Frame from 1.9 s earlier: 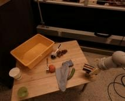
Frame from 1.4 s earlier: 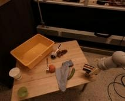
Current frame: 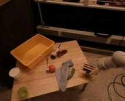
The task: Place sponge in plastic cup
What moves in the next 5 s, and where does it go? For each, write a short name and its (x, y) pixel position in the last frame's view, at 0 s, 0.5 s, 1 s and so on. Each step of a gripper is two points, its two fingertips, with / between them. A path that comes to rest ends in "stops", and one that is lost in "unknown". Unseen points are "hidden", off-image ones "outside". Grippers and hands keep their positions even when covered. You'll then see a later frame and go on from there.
blue sponge: (68, 64) (68, 64) (68, 64) (68, 64) (68, 64) (68, 64) (68, 64) (67, 64) (67, 64) (67, 63) (68, 59)
gray cloth: (62, 76) (62, 76) (62, 76) (62, 76) (62, 76) (62, 76) (62, 76) (63, 76) (63, 76) (64, 75) (65, 72)
green cucumber: (72, 74) (72, 74) (72, 74) (72, 74) (72, 74) (72, 74) (72, 74) (72, 75) (73, 76) stops
robot's right gripper: (90, 72)/(92, 60) (84, 69)/(85, 56) (74, 67)/(72, 54) (75, 66)/(73, 54) (77, 64)/(73, 52) (74, 64)/(70, 52) (70, 65)/(63, 55) (72, 68)/(65, 59) (70, 67)/(66, 60) (67, 64)/(66, 62) (70, 58)/(70, 58)

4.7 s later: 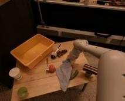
blue sponge: (67, 62) (69, 57) (63, 54) (65, 51) (57, 54) (44, 61) (39, 64) (37, 65) (27, 71) (19, 78) (19, 81)
gray cloth: (64, 75) (65, 70) (62, 69) (63, 72) stops
robot's right gripper: (68, 62)/(67, 61) (70, 56)/(70, 55) (65, 52)/(65, 51) (67, 49)/(67, 48) (60, 51)/(60, 50) (46, 58)/(45, 57) (40, 62)/(39, 61) (39, 62)/(39, 61) (27, 68)/(26, 67) (18, 75)/(16, 75) (18, 78)/(17, 78)

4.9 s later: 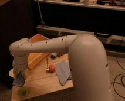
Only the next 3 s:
blue sponge: (19, 80) (19, 85) (20, 89) (20, 92) stops
robot's right gripper: (19, 77)/(17, 77) (18, 82)/(17, 82) (18, 86)/(17, 86) (19, 89)/(18, 88) (22, 91)/(12, 89) (26, 92)/(9, 89) (27, 92)/(11, 88)

